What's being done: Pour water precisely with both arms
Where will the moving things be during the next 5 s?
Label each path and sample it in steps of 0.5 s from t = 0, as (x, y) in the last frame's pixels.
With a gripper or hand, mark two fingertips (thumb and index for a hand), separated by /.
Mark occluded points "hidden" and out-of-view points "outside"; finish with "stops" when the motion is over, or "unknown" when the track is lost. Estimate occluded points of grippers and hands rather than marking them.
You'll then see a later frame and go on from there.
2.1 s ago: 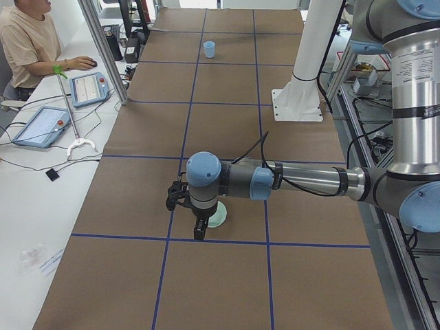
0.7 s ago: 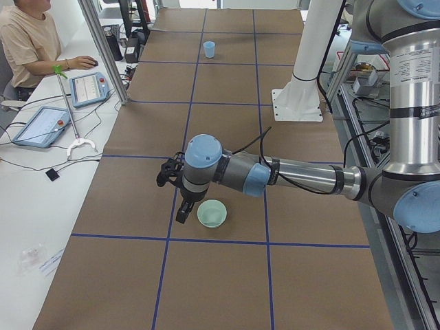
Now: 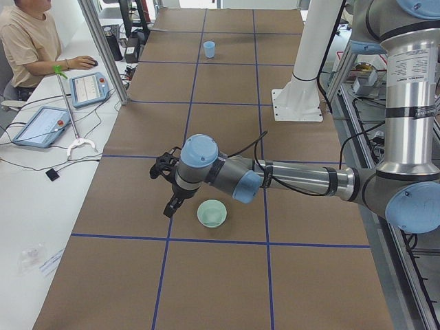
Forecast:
pale green bowl: (212, 214) hidden hidden hidden hidden hidden hidden hidden hidden (212, 99) (212, 99)
human hand: (91, 60)/(98, 63) (94, 49)/(100, 51) (97, 38)/(103, 39) (98, 33)/(104, 33) (98, 33)/(104, 33) (98, 33)/(103, 33) (93, 33)/(99, 33) (89, 34)/(94, 35) (89, 44)/(95, 46) (89, 54)/(95, 56) (89, 52)/(94, 51)
robot's left gripper: (171, 214)/(185, 194) (179, 235)/(191, 214) (191, 236)/(199, 216) (199, 234)/(207, 215) (205, 228)/(209, 219) (201, 206)/(201, 205) (184, 164)/(184, 163) (191, 121)/(191, 121) (205, 104)/(205, 104) (210, 106)/(210, 106) (205, 105)/(208, 97)

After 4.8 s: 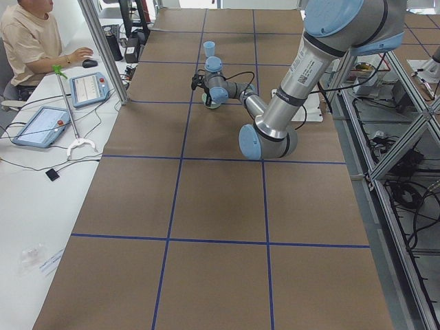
human hand: (87, 54)/(93, 52) (92, 49)/(97, 48) (96, 44)/(101, 44) (90, 52)/(96, 53) (91, 60)/(98, 63) stops
robot's left gripper: (209, 106)/(210, 102) (199, 107)/(204, 94) (187, 129)/(197, 116) (172, 167)/(186, 153) (169, 220)/(186, 202) (173, 228)/(189, 209) stops
robot's right gripper: (214, 5)/outside (213, 5)/(212, 0) (211, 13)/(212, 9) (210, 32)/(214, 27) (212, 44)/(217, 37) (214, 49)/(220, 42) (212, 53)/(219, 46) (210, 55)/(216, 48) (208, 54)/(215, 46) (205, 50)/(212, 43) (203, 46)/(209, 40)

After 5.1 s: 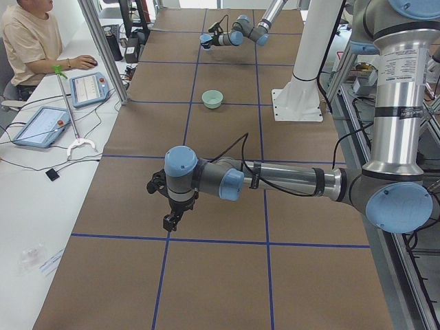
light blue cup: (206, 42) (200, 44) (198, 49) (198, 54) (203, 62) (208, 70) (213, 78) (214, 79) (215, 79) stops
human hand: (91, 60)/(98, 63) (87, 56)/(94, 57) (72, 55)/(78, 56) (51, 54)/(55, 60) (42, 70)/(46, 75) (33, 86)/(37, 91) (24, 102)/(28, 107) stops
robot's left gripper: (174, 229)/(190, 210) (179, 239)/(192, 216) (190, 252)/(198, 225) stops
robot's right gripper: (202, 45)/(208, 39) (196, 47)/(201, 41) (195, 56)/(196, 48) (200, 64)/(196, 56) (208, 72)/(200, 66) (214, 82)/(205, 77) (218, 86)/(209, 80) (219, 86)/(210, 80) (221, 86)/(212, 80) stops

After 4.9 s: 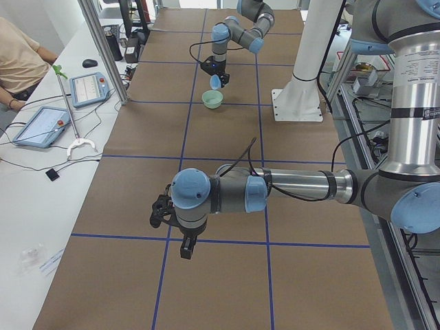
light blue cup: (217, 82) (217, 82) (218, 81) (219, 80) (219, 79) (216, 76) (213, 74) (198, 53) (191, 39) (189, 28) (190, 22)
robot's left gripper: (189, 251)/(197, 224) (189, 251)/(197, 224) (189, 251)/(197, 224) (189, 251)/(197, 224) (189, 250)/(197, 223) (188, 250)/(197, 222) (185, 242)/(194, 215) (172, 219)/(180, 193) (166, 187)/(176, 165) (172, 141)/(179, 123) (184, 120)/(188, 105)
robot's right gripper: (222, 88)/(214, 82) (224, 86)/(216, 80) (223, 88)/(215, 81) (225, 86)/(216, 79) (225, 85)/(217, 77) (224, 84)/(216, 76) (216, 81)/(209, 73) (202, 60)/(196, 53) (188, 44)/(184, 37) (185, 33)/(183, 27) (191, 26)/(190, 21)

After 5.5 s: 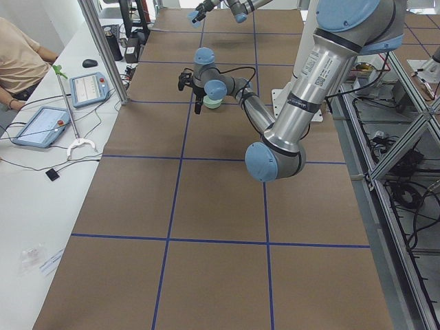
light blue cup: (194, 19) (196, 24) (199, 30) (204, 36) (206, 40) stops
robot's left gripper: (198, 113)/(201, 100) (206, 105)/(208, 92) (207, 104)/(209, 91) (207, 103)/(209, 91) (207, 103)/(209, 91) (207, 103)/(209, 90) (212, 105)/(212, 93) (218, 107)/(217, 95) (218, 105)/(216, 94) (216, 105)/(215, 96) (212, 109)/(210, 101)
robot's right gripper: (193, 23)/(192, 17) (192, 25)/(193, 19) (199, 35)/(199, 30) (203, 40)/(203, 34) (205, 41)/(205, 33) (204, 38)/(204, 31) (200, 33)/(199, 27) (197, 23)/(197, 17) (197, 9)/(196, 4) (201, 2)/outside (208, 4)/outside

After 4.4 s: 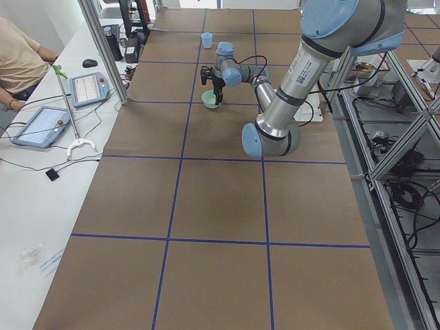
pale green bowl: (212, 99) (212, 99) (212, 99) (212, 99) (209, 101) (206, 103) (202, 105) (204, 132) (204, 156) (202, 169) (200, 177)
robot's left gripper: (217, 105)/(215, 95) (212, 108)/(211, 100) (211, 108)/(210, 102) (210, 107)/(210, 104) (210, 102)/(210, 101) (205, 99)/(205, 99) (201, 115)/(201, 115) (200, 142)/(200, 142) (200, 165)/(200, 165) (196, 181)/(196, 180) (194, 185)/(196, 181)
robot's right gripper: (199, 2)/outside (207, 3)/outside (210, 4)/outside stops

